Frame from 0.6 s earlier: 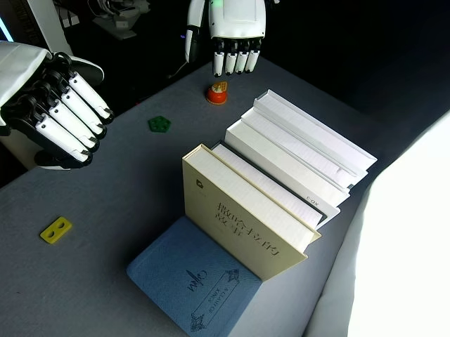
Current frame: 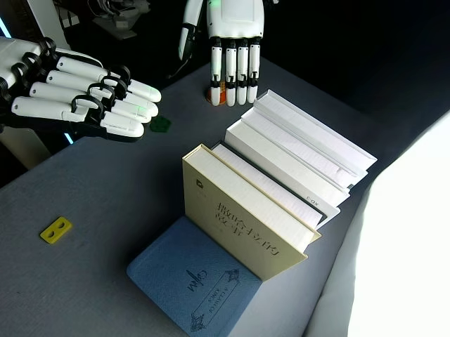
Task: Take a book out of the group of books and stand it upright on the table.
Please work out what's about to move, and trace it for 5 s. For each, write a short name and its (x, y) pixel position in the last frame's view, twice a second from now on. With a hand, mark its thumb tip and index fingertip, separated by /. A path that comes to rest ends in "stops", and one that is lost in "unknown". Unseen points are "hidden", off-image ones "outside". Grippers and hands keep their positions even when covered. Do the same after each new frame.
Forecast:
black hardcover book: (257, 207) (257, 207) (257, 207) (257, 207) (257, 207) (257, 207) (244, 197) (231, 186) (227, 183) (224, 180) (224, 180)
left white robot hand: (99, 68)/(157, 96) (127, 69)/(182, 102) (154, 70)/(207, 107) (172, 74)/(222, 115) (177, 83)/(220, 125) (181, 92)/(218, 136) (162, 87)/(200, 127) (142, 77)/(181, 112) (137, 59)/(173, 90) (132, 41)/(165, 68) (144, 60)/(179, 85)

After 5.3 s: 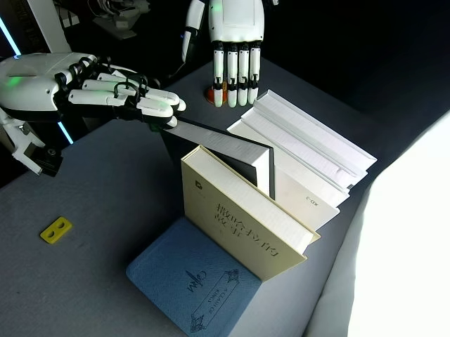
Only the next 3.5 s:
black hardcover book: (224, 179) (210, 168) (200, 167) (197, 174) (199, 184) stops
left white robot hand: (142, 80)/(182, 106) (127, 83)/(165, 104) (118, 102)/(158, 124) (114, 124)/(155, 144) (105, 127)/(144, 155) (100, 108)/(132, 147) (84, 95)/(94, 126) (67, 94)/(70, 126)
right white robot hand: (186, 60)/(218, 105) (186, 60)/(219, 105) (187, 60)/(220, 105) (187, 60)/(220, 105) (186, 60)/(219, 105) (186, 60)/(219, 100) (191, 63)/(219, 86) (199, 64)/(222, 80)

